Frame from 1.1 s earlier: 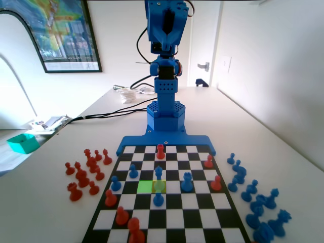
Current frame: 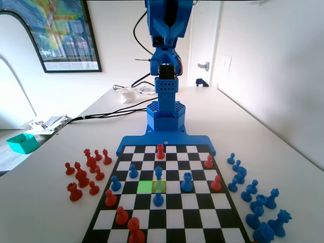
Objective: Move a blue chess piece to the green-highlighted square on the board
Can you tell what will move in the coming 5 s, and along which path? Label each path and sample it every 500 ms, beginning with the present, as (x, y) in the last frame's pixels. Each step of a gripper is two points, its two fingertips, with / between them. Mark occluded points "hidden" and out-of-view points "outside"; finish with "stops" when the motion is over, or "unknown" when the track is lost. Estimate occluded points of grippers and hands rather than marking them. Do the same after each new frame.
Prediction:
blue chess king: (159, 180) (159, 180) (159, 180) (159, 180) (159, 180) (159, 180) (159, 180) (157, 177) (153, 176) (145, 180) (144, 181)
gripper: (165, 61)/(165, 61) (147, 114)/(147, 114) (146, 155)/(151, 155) (148, 176)/(161, 176) (154, 188)/(167, 187) (155, 194)/(166, 194) (155, 193)/(159, 193) (156, 192)/(159, 191) (147, 185)/(151, 185) (138, 190)/(141, 190) (137, 196)/(147, 195)

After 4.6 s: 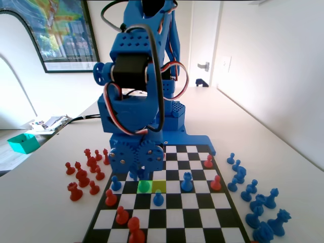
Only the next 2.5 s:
gripper: (137, 193)/(140, 193) (137, 197)/(150, 196) (143, 185)/(158, 183) (151, 145)/(152, 145) (165, 87)/(165, 87) (165, 73)/(166, 73)

